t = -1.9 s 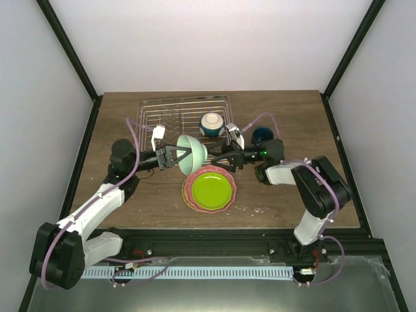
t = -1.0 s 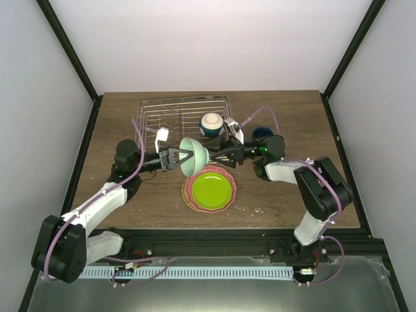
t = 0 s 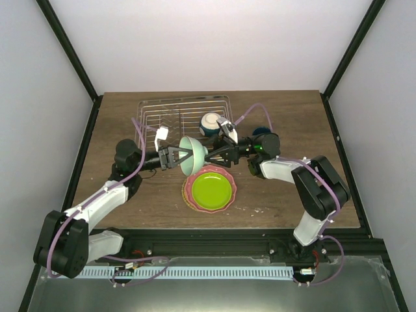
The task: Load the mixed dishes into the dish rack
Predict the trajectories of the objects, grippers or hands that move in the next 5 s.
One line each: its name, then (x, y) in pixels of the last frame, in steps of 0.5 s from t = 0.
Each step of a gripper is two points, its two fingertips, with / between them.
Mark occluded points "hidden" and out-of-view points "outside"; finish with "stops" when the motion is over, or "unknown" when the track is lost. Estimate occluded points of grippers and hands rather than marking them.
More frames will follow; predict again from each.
mint green bowl: (192, 155) (192, 155) (192, 155) (192, 153) (195, 147) (196, 149) (197, 151) (193, 148) (191, 144) (195, 147) (196, 147)
robot's left gripper: (193, 152)/(193, 152) (193, 152)/(193, 153) (193, 154)/(193, 154) (193, 151)/(193, 151) (195, 144)/(195, 144) (196, 145)/(196, 145) (196, 146)/(196, 146) (195, 146)/(195, 147) (191, 141)/(191, 141) (195, 144)/(196, 144) (196, 144)/(196, 144)
robot's right gripper: (205, 159)/(197, 150) (204, 159)/(197, 150) (204, 160)/(198, 152) (203, 157)/(198, 150) (198, 166)/(191, 158) (204, 159)/(198, 152) (207, 156)/(201, 149) (211, 155)/(205, 147) (214, 154)/(208, 146) (212, 153)/(206, 145) (208, 154)/(202, 145)

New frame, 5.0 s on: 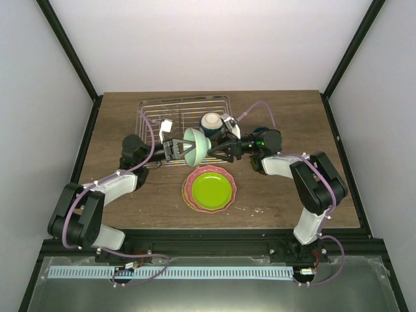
mint green bowl: (196, 147) (197, 147) (196, 147) (195, 147) (194, 142) (199, 139) (201, 134) (204, 122) (211, 123) (210, 130) (216, 140)
robot's left gripper: (196, 144)/(196, 144) (197, 144)/(197, 144) (197, 144)/(197, 144) (196, 145)/(196, 145) (196, 145)/(197, 145) (190, 145)/(193, 144) (175, 139)/(185, 138) (158, 139)/(174, 138) (154, 138)/(171, 136) stops
robot's right gripper: (208, 154)/(201, 145) (207, 152)/(202, 146) (207, 153)/(202, 147) (206, 153)/(201, 147) (205, 147)/(202, 143) (210, 143)/(207, 139) (209, 137)/(209, 131) (211, 128)/(218, 125) (215, 124)/(226, 122) (213, 133)/(224, 130) (217, 141)/(228, 137)

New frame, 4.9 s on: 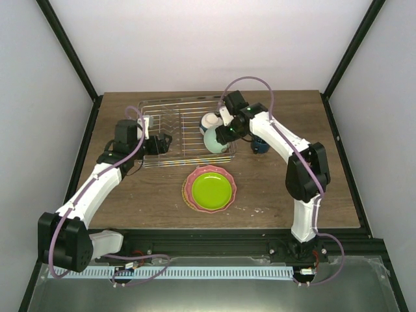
dark blue mug: (261, 140) (261, 140) (261, 140) (261, 140) (261, 140) (261, 140) (262, 141) (261, 137) (259, 127) (250, 132) (233, 136)
robot's left gripper: (155, 139)/(172, 138) (155, 139)/(172, 139) (155, 140)/(172, 139) (155, 140)/(172, 139) (172, 131)/(189, 133) (198, 118)/(215, 123) (200, 125)/(217, 129) (195, 130)/(212, 135) (196, 149)/(210, 152) (205, 153)/(212, 156) (209, 154)/(213, 158)
robot's right gripper: (217, 141)/(229, 136) (217, 146)/(228, 140) (218, 145)/(231, 139) (219, 137)/(235, 129) (262, 128)/(281, 127) (276, 136)/(294, 138) (270, 132)/(285, 134) (270, 140)/(272, 140) (267, 126)/(269, 126) (253, 126)/(254, 126) (233, 127)/(233, 126)

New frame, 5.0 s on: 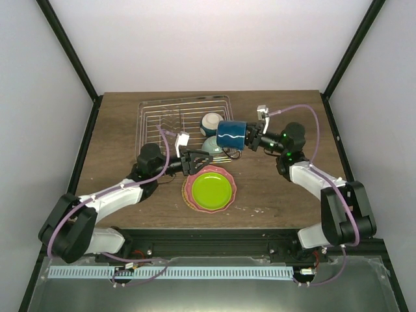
dark blue mug: (231, 136) (222, 138) (217, 140) (217, 141) (219, 141) (220, 141) (220, 142) (216, 140) (198, 127) (191, 121) (192, 125)
robot's left gripper: (209, 154)/(213, 158) (214, 157)/(216, 162) (216, 157)/(217, 160) (216, 156)/(217, 159) (215, 154)/(216, 157) (217, 154)/(217, 155) (217, 155)/(217, 156) (214, 154)/(214, 155) (197, 143)/(198, 144) (187, 134)/(189, 134) (186, 137)/(189, 137)
robot's right gripper: (232, 127)/(232, 126) (221, 131)/(221, 131) (215, 133)/(215, 132) (215, 133)/(215, 132) (217, 133)/(218, 132) (218, 132)/(218, 131) (217, 133)/(218, 131) (215, 138)/(217, 132) (223, 138)/(226, 132) (228, 134)/(243, 128) (236, 134)/(256, 130)

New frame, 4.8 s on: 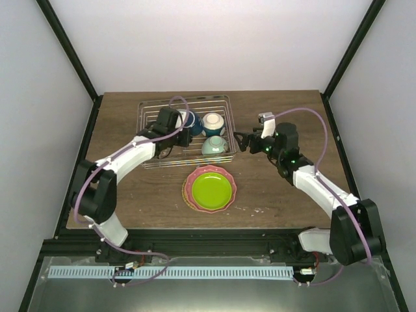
dark blue mug: (192, 123) (192, 127) (195, 134) (196, 138) stops
lime green plate: (211, 190) (211, 190) (211, 190) (211, 190) (211, 190) (211, 190) (211, 190) (211, 190) (211, 190) (212, 190) (220, 196)
robot's left gripper: (187, 134)/(189, 135) (185, 136)/(188, 137) (190, 144)/(192, 144) (189, 145)/(193, 146) (187, 138)/(197, 142) (176, 167)/(186, 170) (183, 178)/(192, 181) (186, 183)/(194, 186) (190, 185)/(197, 188) (195, 188)/(201, 190) (205, 190)/(205, 191)
robot's right gripper: (234, 133)/(254, 129) (237, 135)/(258, 131) (236, 135)/(256, 131) (235, 134)/(255, 131) (239, 134)/(261, 132) (241, 133)/(262, 131) (239, 135)/(260, 133) stops

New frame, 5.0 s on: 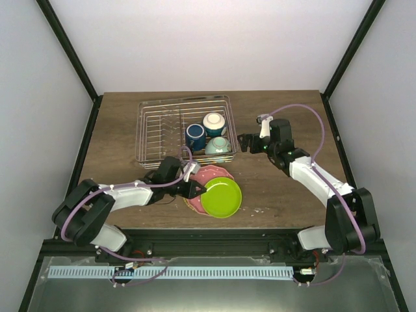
lime green plate: (221, 197) (217, 198) (191, 155) (170, 114) (161, 89) (166, 97) (169, 106) (168, 116) (170, 119) (169, 122) (169, 122)
robot's left gripper: (205, 190)/(206, 190) (202, 190)/(202, 190) (180, 153)/(181, 153) (145, 110)/(146, 110) (152, 87)/(152, 88) (165, 89)/(165, 89) (167, 97)/(167, 98) (170, 111)/(170, 111) (171, 109)/(171, 117) (171, 90)/(179, 112) (162, 104)/(186, 116)

